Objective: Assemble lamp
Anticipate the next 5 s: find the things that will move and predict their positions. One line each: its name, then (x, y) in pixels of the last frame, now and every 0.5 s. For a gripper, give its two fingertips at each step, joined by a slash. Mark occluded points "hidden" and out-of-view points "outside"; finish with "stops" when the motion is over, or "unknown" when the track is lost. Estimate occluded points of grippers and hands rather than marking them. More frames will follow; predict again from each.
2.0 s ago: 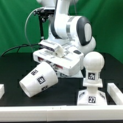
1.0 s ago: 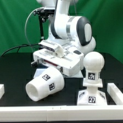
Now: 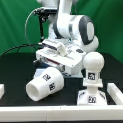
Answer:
gripper: (50, 71)/(37, 65) (61, 70)/(48, 64) (60, 55)/(47, 50) (47, 48)/(34, 43) (48, 46)/(36, 41) (44, 32)/(40, 30) (31, 26)/(37, 24) (28, 25)/(40, 23) (12, 20)/(33, 22) (12, 15)/(34, 19) outside/(39, 4)

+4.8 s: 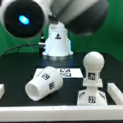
gripper: (16, 0)/(37, 8) outside/(39, 3) (19, 1)/(40, 9) outside/(37, 1) (13, 10)/(37, 15) (19, 18)/(42, 24) (16, 29)/(37, 32) (20, 40)/(41, 43) (16, 46)/(35, 49) (13, 59)/(30, 62) (8, 66)/(24, 70)

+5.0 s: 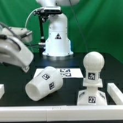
white lamp shade: (45, 83) (44, 83) (44, 83) (44, 83) (44, 83) (44, 83) (45, 83) (43, 81) (43, 73) (44, 50) (55, 46)
gripper: (8, 66)/(24, 70) (4, 70)/(18, 75) (9, 77)/(22, 83) (15, 82)/(28, 90) (16, 79)/(29, 87) (19, 81)/(31, 90) (22, 83)/(32, 91) (26, 86)/(27, 86) (24, 75)/(25, 76) (26, 51)/(27, 51) (30, 49)/(31, 49)

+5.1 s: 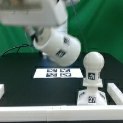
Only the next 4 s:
white lamp shade: (58, 46) (68, 39) (79, 46) (86, 42) (91, 46) (99, 56) (105, 70) (104, 74) (104, 74)
white lamp base: (92, 95) (92, 95) (92, 95) (92, 95) (93, 95) (97, 97) (102, 100) stops
white lamp bulb: (94, 66) (94, 66) (94, 66) (94, 66) (94, 66) (97, 68) hidden (105, 70) (105, 70)
gripper: (32, 47)/(33, 47) (55, 34)/(57, 34) (59, 34)/(61, 35) (70, 31)/(72, 31) (75, 33)/(77, 34) (85, 43)/(87, 43) (88, 46)/(100, 46) (80, 47)/(108, 47) (76, 38)/(105, 37)

